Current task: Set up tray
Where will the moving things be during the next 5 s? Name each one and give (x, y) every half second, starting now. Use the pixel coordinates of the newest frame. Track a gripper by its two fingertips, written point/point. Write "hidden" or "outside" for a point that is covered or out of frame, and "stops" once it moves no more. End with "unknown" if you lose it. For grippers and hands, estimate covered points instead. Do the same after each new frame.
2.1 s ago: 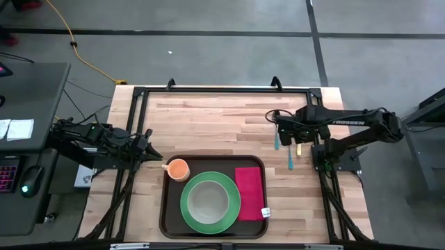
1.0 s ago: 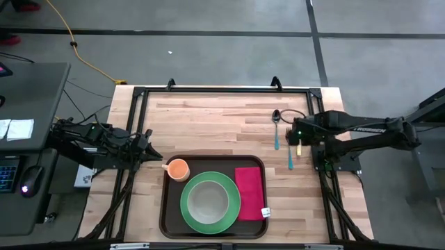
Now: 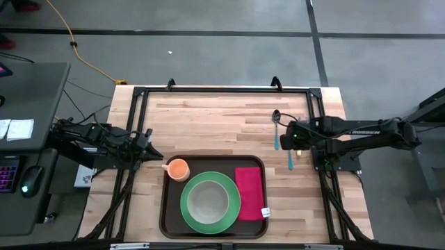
robot's right gripper: (292, 148)/(293, 148) (289, 150)/(290, 150) (289, 148)/(291, 148) (284, 147)/(288, 147) (282, 147)/(288, 148) (277, 146)/(284, 147) (277, 145)/(284, 146) (281, 143)/(289, 143) (285, 145)/(294, 144) stops

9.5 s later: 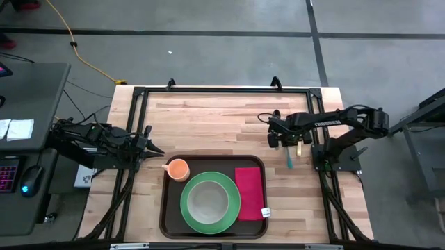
fork with teal handle: (288, 148) (287, 150) (287, 153) (287, 156) (282, 149) (278, 152) (271, 158) (266, 163) (259, 170) (252, 180) (250, 183)
robot's right gripper: (286, 144)/(286, 144) (286, 146)/(286, 146) (285, 150)/(285, 150) (286, 153)/(286, 153) (282, 145)/(282, 145) (277, 148)/(277, 148) (269, 154)/(269, 154) (264, 159)/(264, 159) (258, 165)/(258, 165) (250, 175)/(250, 175) (247, 179)/(247, 179)

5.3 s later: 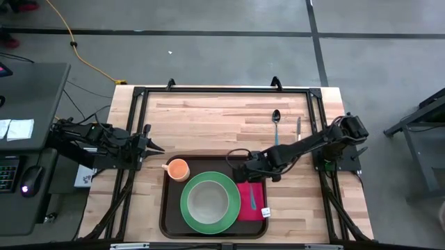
robot's right gripper: (248, 181)/(248, 181) (249, 186)/(249, 186) (248, 189)/(248, 189) (249, 186)/(249, 186) (249, 186)/(249, 186) (249, 187)/(249, 187) (249, 187)/(249, 187) (245, 191)/(245, 191) (249, 189)/(249, 189) stops

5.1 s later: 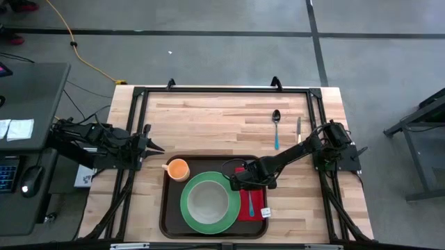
robot's right gripper: (247, 189)/(248, 189) (248, 191)/(250, 191) (246, 187)/(249, 187) (262, 177)/(264, 177) (275, 162)/(278, 162) (278, 143)/(281, 143) (278, 133)/(281, 133) (276, 126)/(279, 126) stops

